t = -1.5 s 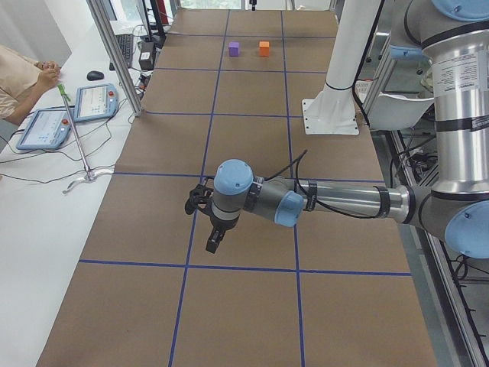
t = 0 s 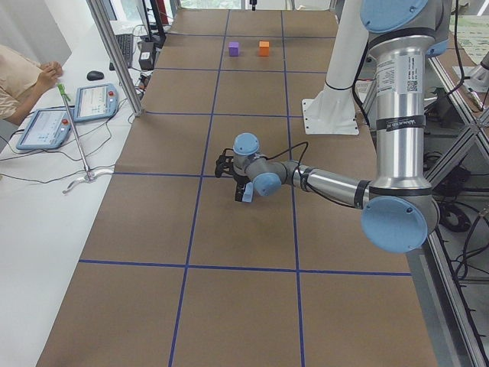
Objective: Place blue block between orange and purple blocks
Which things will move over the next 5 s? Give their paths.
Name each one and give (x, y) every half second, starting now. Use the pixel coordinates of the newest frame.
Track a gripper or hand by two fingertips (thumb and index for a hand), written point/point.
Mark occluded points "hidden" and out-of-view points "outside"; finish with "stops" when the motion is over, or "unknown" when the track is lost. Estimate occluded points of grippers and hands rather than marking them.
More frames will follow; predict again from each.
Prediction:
light blue block: (245, 192) (245, 190) (245, 188) (244, 173) (244, 141) (243, 110) stops
robot's left gripper: (239, 200)/(243, 182) (243, 200)/(247, 182) (245, 201)/(248, 187) (242, 178)/(245, 168) (243, 134)/(244, 125) (245, 114)/(245, 106) (242, 116)/(242, 105) (230, 111)/(234, 99) (204, 132)/(214, 119) (198, 190)/(206, 173) (198, 272)/(211, 246)
robot's right gripper: (252, 13)/(250, 7) (252, 13)/(250, 7) (252, 13)/(250, 7) (252, 13)/(250, 7) (253, 13)/(250, 7) (253, 13)/(250, 7) (251, 13)/(248, 7) (247, 10)/(242, 7) (241, 22)/(237, 21) (247, 64)/(244, 59) (254, 94)/(252, 85)

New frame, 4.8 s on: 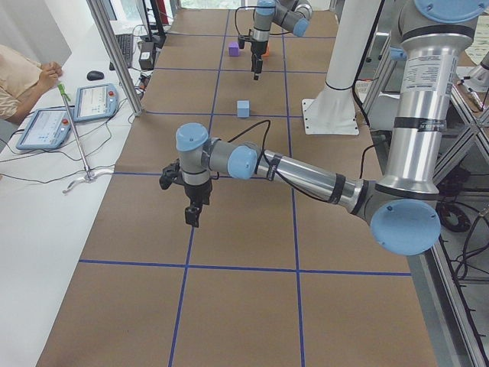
light blue block: (243, 109) (243, 109) (243, 109) (243, 109) (243, 109) (241, 92) (238, 65) (236, 39) (240, 40) (245, 41) (246, 47)
hand on the right: (50, 70)/(57, 73) (50, 71)/(57, 74) (50, 70)/(57, 73) (50, 68)/(57, 72) (50, 66)/(57, 70) (49, 66)/(56, 70) (49, 66)/(56, 70) (48, 65)/(55, 70) (39, 59)/(45, 63) (30, 52)/(34, 56) outside
robot's left gripper: (196, 226)/(206, 206) (210, 298)/(221, 269) (216, 302)/(226, 272) (217, 302)/(227, 272) (217, 302)/(227, 272) (217, 302)/(227, 272) (215, 294)/(220, 264) (210, 286)/(214, 256) (208, 285)/(213, 255) stops
robot's right gripper: (254, 80)/(251, 73) (251, 102)/(249, 92) (246, 108)/(243, 97) (243, 112)/(240, 102) (241, 116)/(239, 107) (238, 105)/(237, 98) (230, 67)/(229, 61) (236, 45)/(234, 40) (242, 43)/(242, 39) (242, 47)/(242, 43) (243, 51)/(243, 46)

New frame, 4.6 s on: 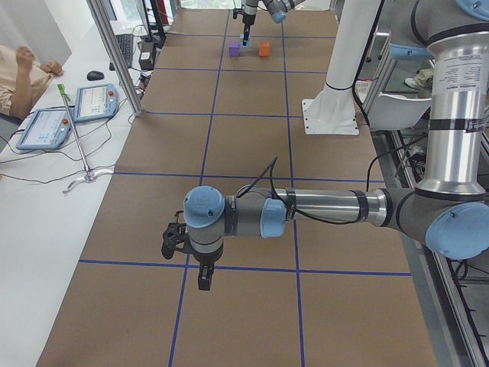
hand on the right: (29, 51)/(33, 55) outside outside outside outside outside outside outside outside outside (51, 65)/(59, 69)
robot's right gripper: (242, 47)/(243, 43) (243, 51)/(243, 46) (243, 50)/(242, 43) (241, 29)/(239, 22) (245, 9)/(243, 3) stops

